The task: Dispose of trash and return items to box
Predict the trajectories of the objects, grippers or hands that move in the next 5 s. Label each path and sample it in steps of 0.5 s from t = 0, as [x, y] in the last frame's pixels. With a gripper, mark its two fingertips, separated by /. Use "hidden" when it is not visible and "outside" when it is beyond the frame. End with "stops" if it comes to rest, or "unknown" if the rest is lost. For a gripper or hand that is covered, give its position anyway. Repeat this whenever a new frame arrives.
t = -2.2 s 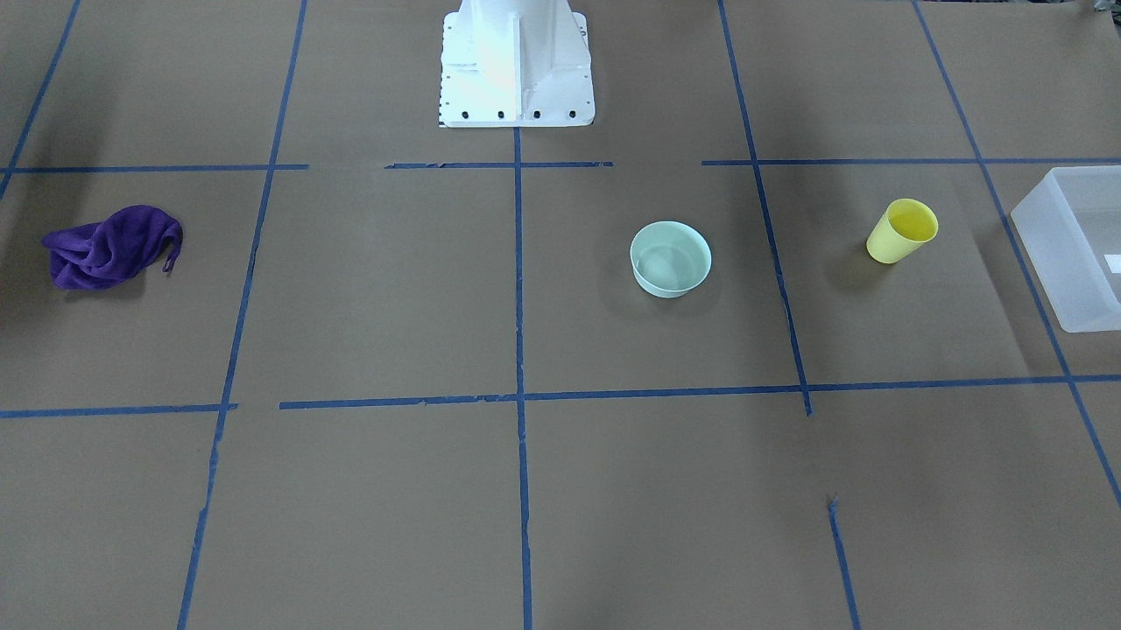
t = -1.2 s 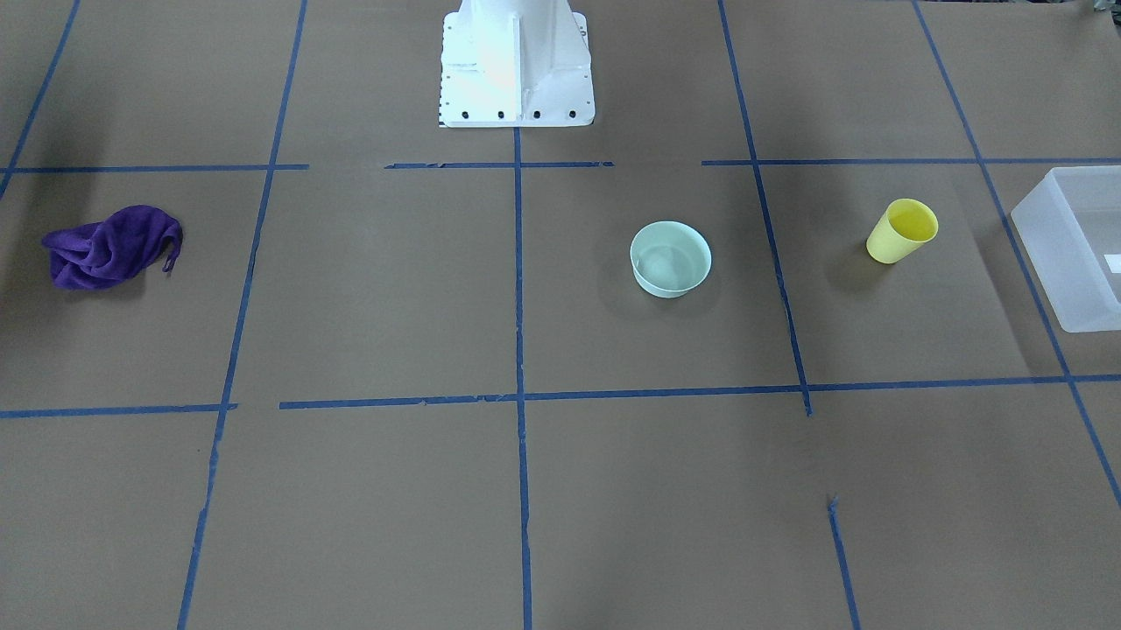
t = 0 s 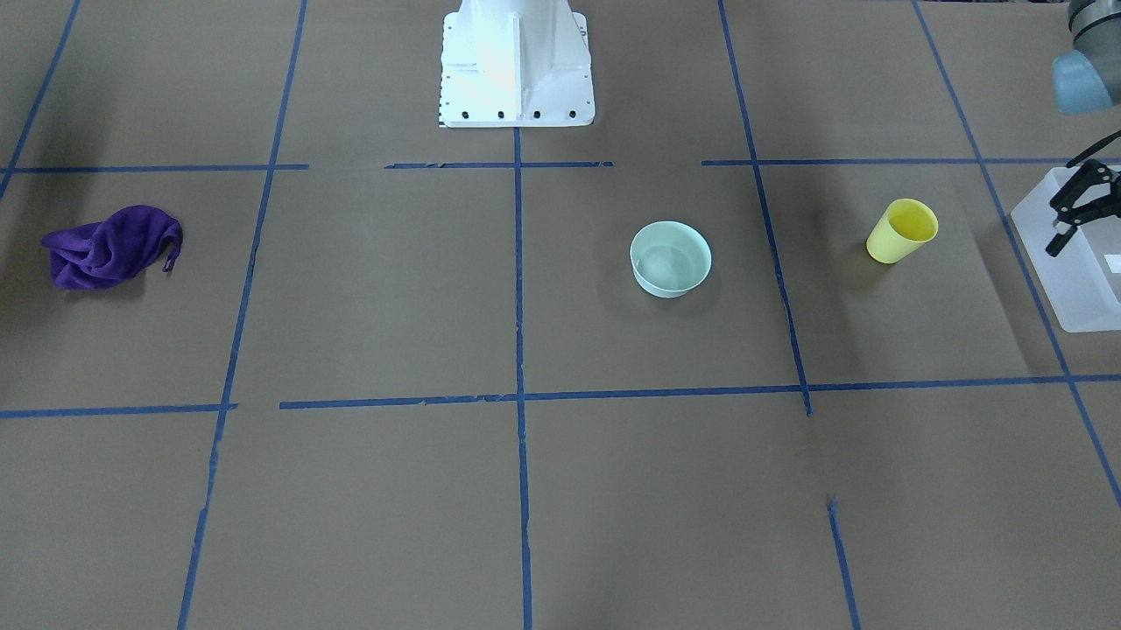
yellow cup: [902, 231] [902, 231] [902, 231] [900, 230] [898, 230] [895, 228] [892, 226] [947, 213] [983, 205] hidden hidden
robot's left gripper: outside/[1054, 257] [1026, 266]/[968, 250] [974, 249]/[945, 243] [962, 232]/[935, 225] [954, 228]/[928, 221] [942, 229]/[919, 222] [927, 228]/[912, 224] [935, 218]/[934, 218] [1069, 207]/[1067, 206] outside outside

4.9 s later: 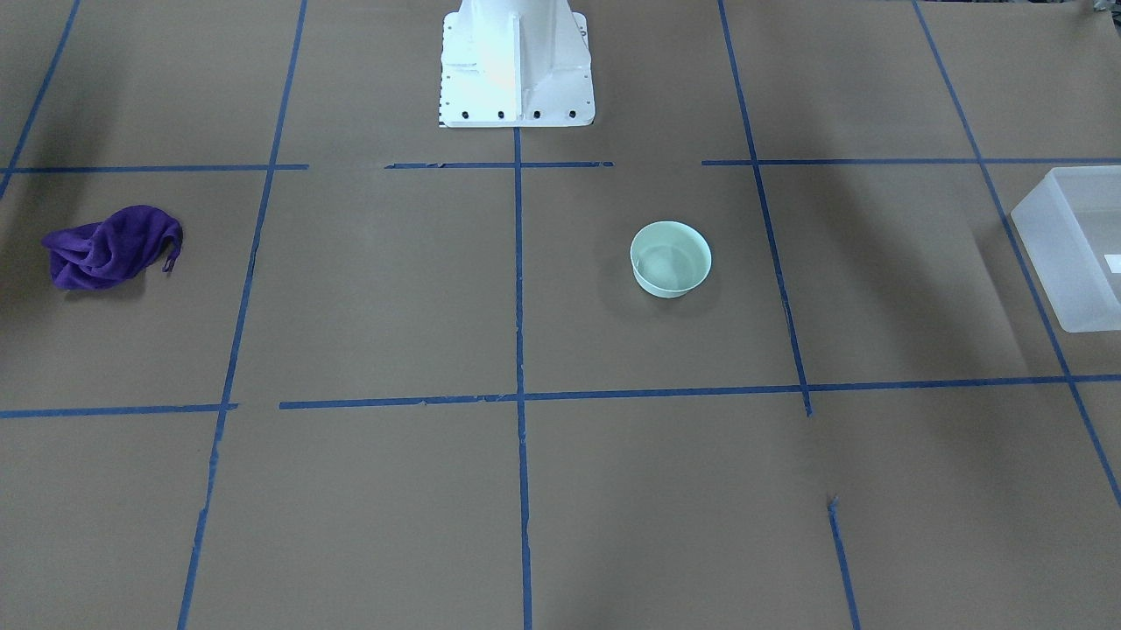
yellow cup: hidden [1119, 264] [1110, 271] [1096, 278] stops
robot's left gripper: outside outside outside outside outside/[1114, 247] outside outside outside outside outside outside
robot's right gripper: outside outside outside outside outside outside [98, 219]/[27, 228] [119, 233]/[56, 240] [116, 242]/[86, 246] [95, 228]/[93, 229] outside

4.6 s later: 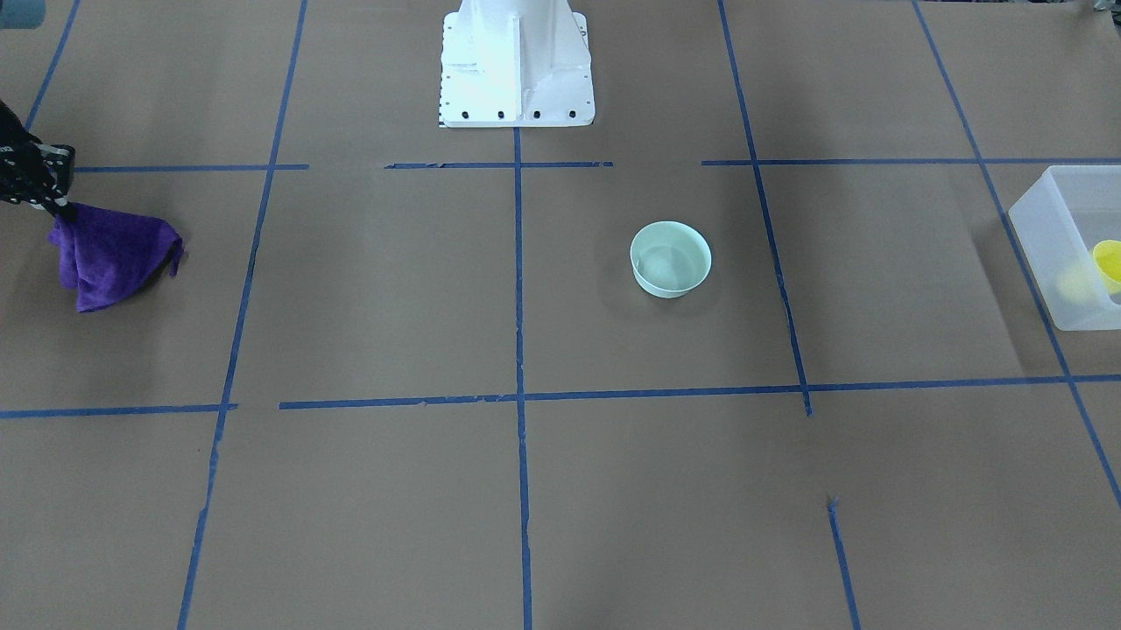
robot's left gripper: outside outside outside outside outside outside outside [1111, 207]/[1028, 171] [813, 197]/[759, 189] [699, 216]/[672, 219] [712, 240]/[684, 243]
robot's right gripper: [74, 221]/[73, 221] outside outside outside outside outside outside outside outside stops

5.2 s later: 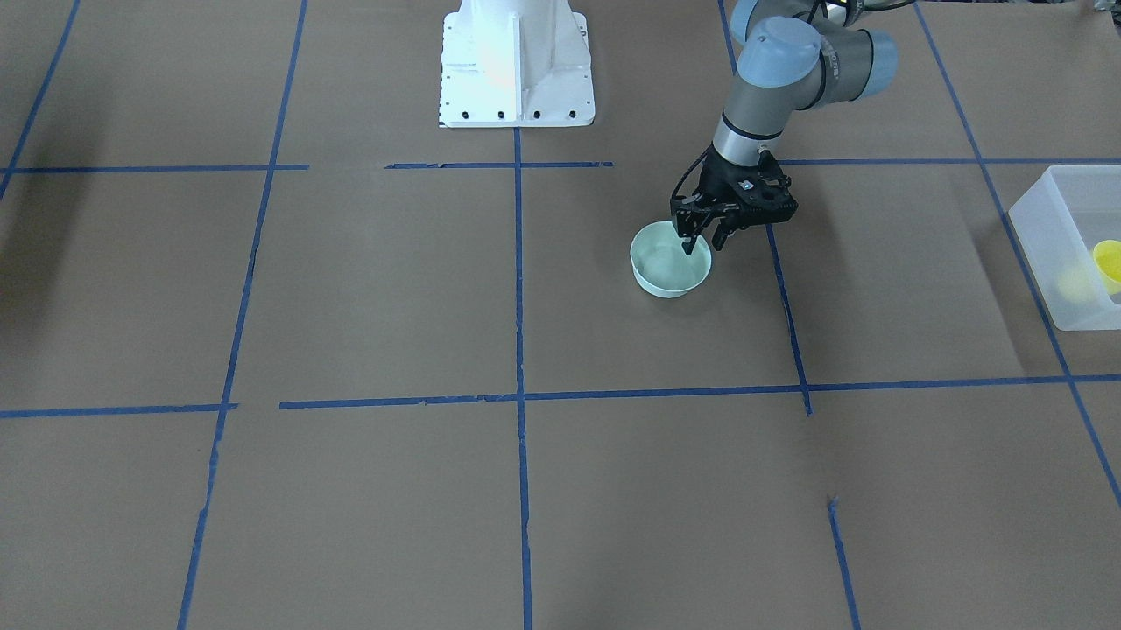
pale green bowl: [671, 259] [688, 264] [722, 267] [921, 264] [1084, 261] hidden hidden hidden hidden hidden hidden
robot's left gripper: [714, 247]/[687, 251] [705, 257]/[694, 258] [757, 267]/[756, 267] [959, 269]/[957, 269] outside outside outside outside outside outside outside

